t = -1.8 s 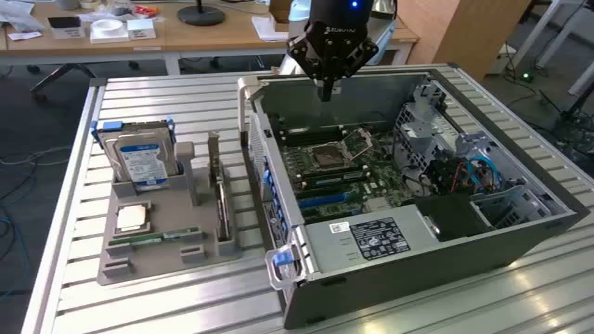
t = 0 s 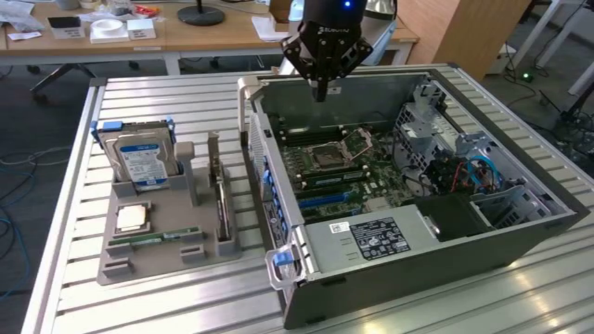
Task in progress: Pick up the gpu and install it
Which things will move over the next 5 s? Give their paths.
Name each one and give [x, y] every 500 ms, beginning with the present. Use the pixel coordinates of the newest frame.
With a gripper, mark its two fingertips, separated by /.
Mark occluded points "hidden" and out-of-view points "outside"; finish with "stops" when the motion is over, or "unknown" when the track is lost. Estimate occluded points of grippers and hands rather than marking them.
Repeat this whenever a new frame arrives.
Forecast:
gripper: [318, 99]/[318, 99] [315, 100]/[314, 100] [310, 100]/[310, 100] [305, 101]/[305, 101] [300, 101]/[299, 101] [295, 102]/[294, 102] [289, 102]/[289, 102] [285, 102]/[284, 103] [280, 103]/[279, 103] [275, 103]/[274, 103] [270, 104]/[270, 104]

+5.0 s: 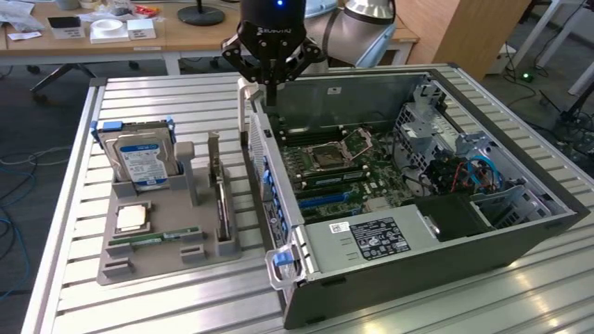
gripper: [270, 104]/[270, 104] [266, 104]/[265, 104] [262, 105]/[261, 105] [258, 105]/[257, 105] [253, 105]/[253, 105] [249, 106]/[249, 106] [245, 106]/[244, 106] [241, 106]/[241, 106] [238, 107]/[238, 107] [235, 107]/[235, 107] [231, 107]/[231, 107]

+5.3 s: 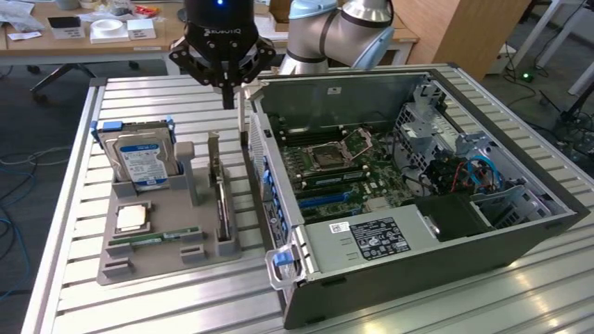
gripper: [229, 108]/[229, 108] [226, 108]/[226, 108] [226, 108]/[225, 108] [225, 108]/[225, 108] [225, 108]/[224, 108] [221, 108]/[221, 108] [217, 109]/[217, 109] [213, 109]/[213, 109] [209, 109]/[209, 110] stops

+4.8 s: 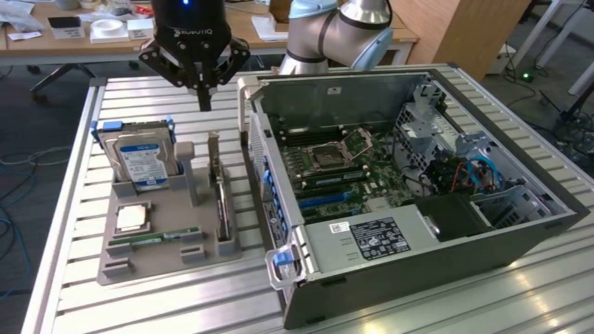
gripper: [206, 110]/[206, 110] [206, 110]/[206, 110] [206, 111]/[206, 111] [207, 114]/[206, 114] [206, 117]/[206, 117] [206, 119]/[206, 119] [206, 122]/[205, 122] [205, 125]/[205, 125] stops

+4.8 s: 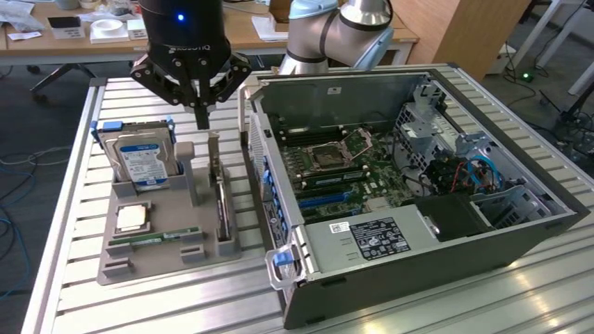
gripper: [204, 127]/[204, 127] [204, 127]/[204, 127] [208, 127]/[200, 128] [214, 127]/[194, 128] [214, 127]/[194, 129] [215, 132]/[195, 134] [216, 137]/[196, 139] [216, 142]/[197, 143] [217, 146]/[198, 148] stops

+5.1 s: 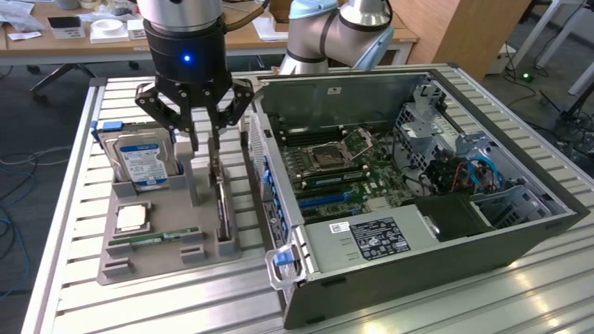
gripper: [217, 147]/[198, 149] [217, 150]/[198, 151] [217, 152]/[199, 154] [218, 156]/[199, 158] [218, 159]/[200, 161] [218, 161]/[200, 163] [219, 161]/[201, 163] [221, 161]/[203, 162] [222, 161]/[204, 162] [223, 164]/[205, 165] [224, 168]/[206, 170]

